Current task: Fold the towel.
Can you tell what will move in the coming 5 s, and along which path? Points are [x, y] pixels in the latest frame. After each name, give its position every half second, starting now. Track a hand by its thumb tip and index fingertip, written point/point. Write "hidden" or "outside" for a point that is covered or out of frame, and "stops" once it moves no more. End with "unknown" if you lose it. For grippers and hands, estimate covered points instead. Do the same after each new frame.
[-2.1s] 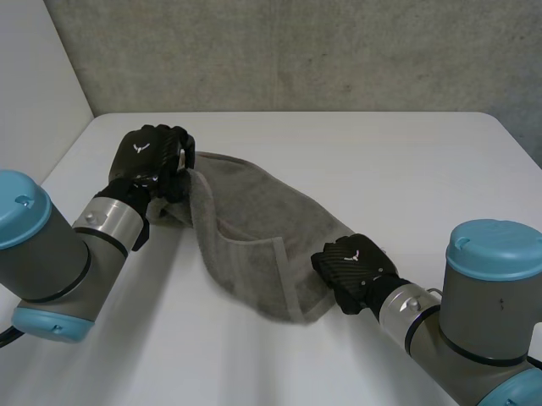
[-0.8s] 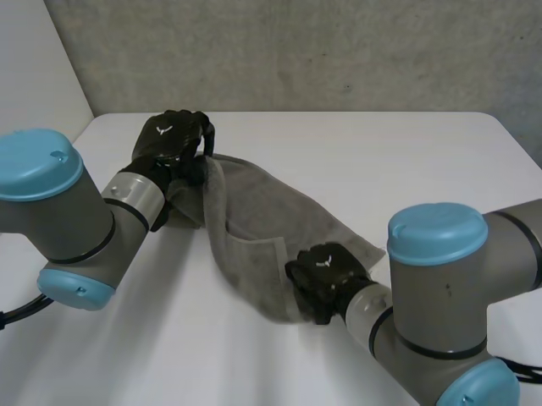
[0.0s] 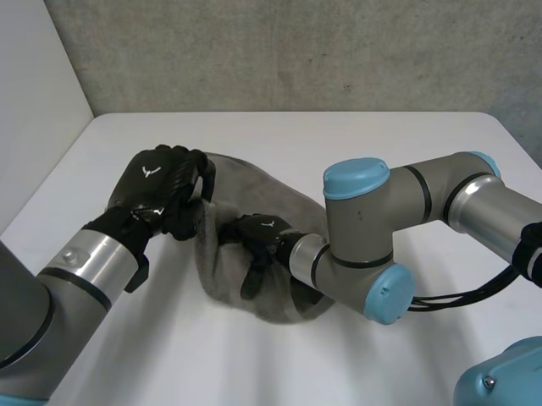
grey towel: [266, 236] [265, 233] [264, 230] [263, 228] [261, 228] [260, 228] [280, 229] [297, 231] [302, 233] [306, 224] [317, 181]
left black robot hand: [196, 214]/[207, 199] [182, 225]/[197, 199] [168, 236]/[188, 199] [162, 243]/[183, 203] [165, 244]/[185, 210] [169, 245]/[186, 218] [176, 239]/[191, 211] [180, 249]/[199, 205] [183, 262]/[209, 206] [198, 239]/[214, 210] [178, 167]/[191, 143]
right black robot hand: [247, 295]/[221, 239] [291, 271]/[267, 226] [334, 247]/[313, 214] [356, 235]/[336, 208] [346, 242]/[326, 210] [335, 249]/[315, 211] [370, 240]/[347, 215] [401, 235]/[374, 207] [406, 234]/[379, 203] [410, 222]/[382, 190] [416, 144]/[392, 114]

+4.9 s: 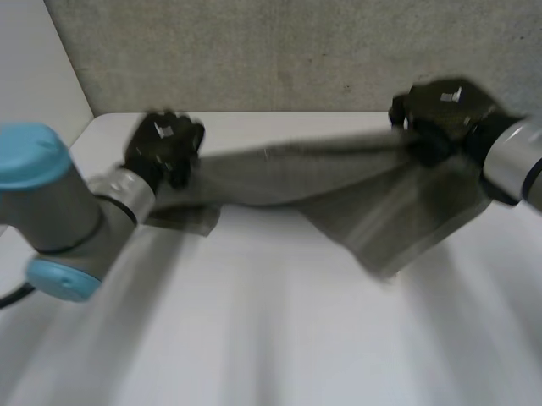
grey towel: [326, 191] [282, 141] [272, 145] [286, 184] [295, 209] [298, 210] [300, 211] [300, 211] [305, 179] [296, 163] [283, 151]
left black robot hand: [182, 182]/[195, 159] [163, 105]/[175, 79] [159, 121]/[173, 93] [164, 199]/[182, 170] [168, 250]/[191, 217] [170, 259]/[199, 217] [161, 267]/[192, 214] [160, 253]/[184, 216] [144, 194]/[161, 165] [141, 168]/[155, 141] [143, 153]/[156, 127]
right black robot hand: [422, 157]/[396, 127] [394, 90]/[377, 60] [386, 119]/[369, 91] [390, 213]/[370, 185] [400, 266]/[378, 238] [417, 258]/[397, 229] [424, 255]/[404, 225] [424, 255]/[403, 225] [442, 188]/[423, 158] [431, 168]/[410, 140] [412, 165]/[388, 138]

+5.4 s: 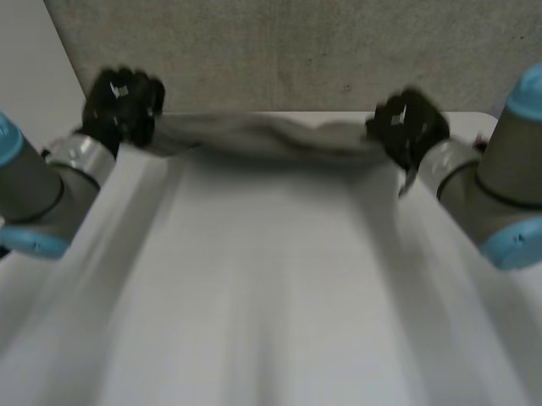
grey towel: [273, 142] [284, 186] [288, 204] [290, 197] [294, 184] [296, 200] [293, 230] [291, 225] [290, 224] [289, 223] [299, 224]
left black robot hand: [144, 140]/[157, 116] [133, 208]/[149, 180] [129, 238]/[146, 208] [120, 231]/[137, 200] [105, 217]/[122, 185] [86, 183]/[104, 149] [142, 205]/[158, 178] [154, 203]/[168, 174] [157, 217]/[173, 166] [160, 230]/[178, 158] [163, 236]/[183, 150]
right black robot hand: [396, 162]/[371, 137] [411, 237]/[387, 209] [429, 267]/[403, 235] [453, 249]/[427, 214] [478, 217]/[456, 182] [507, 198]/[477, 164] [439, 206]/[416, 181] [422, 199]/[405, 170] [430, 224]/[408, 185] [438, 249]/[412, 199] [434, 247]/[407, 195]

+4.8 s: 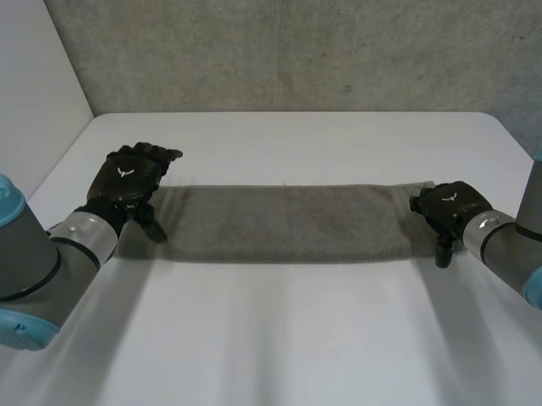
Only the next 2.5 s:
grey towel: [289, 222] [314, 227] [339, 232] [332, 236] [310, 239] [310, 239]
left black robot hand: [162, 239]/[181, 154] [165, 233]/[185, 145] [169, 227]/[189, 136] [189, 225]/[213, 131] [217, 231]/[247, 136] [232, 250]/[264, 158]
right black robot hand: [442, 264]/[414, 208] [422, 222]/[397, 176] [403, 179]/[380, 144] [372, 192]/[343, 148] [355, 242]/[319, 185] [404, 282]/[379, 241]

